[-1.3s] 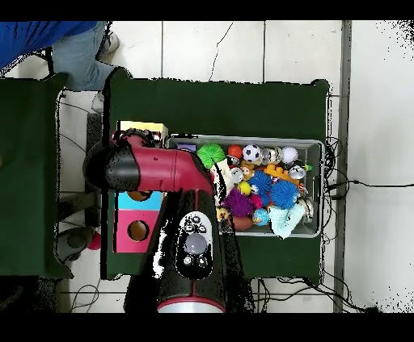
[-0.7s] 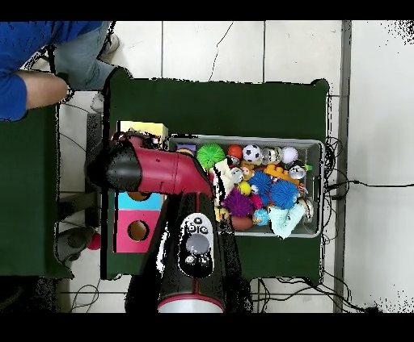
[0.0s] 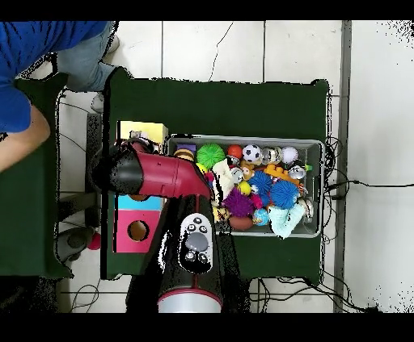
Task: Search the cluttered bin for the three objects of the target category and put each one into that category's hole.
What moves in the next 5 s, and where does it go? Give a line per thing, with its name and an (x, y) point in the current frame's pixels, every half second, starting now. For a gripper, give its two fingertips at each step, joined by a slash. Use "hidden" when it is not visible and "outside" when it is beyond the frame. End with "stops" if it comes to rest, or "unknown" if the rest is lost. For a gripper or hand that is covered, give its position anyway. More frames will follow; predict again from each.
gripper: (145, 141)/(145, 141) (144, 146)/(144, 146) (139, 151)/(139, 151) (140, 147)/(140, 147) (144, 134)/(144, 134) stops

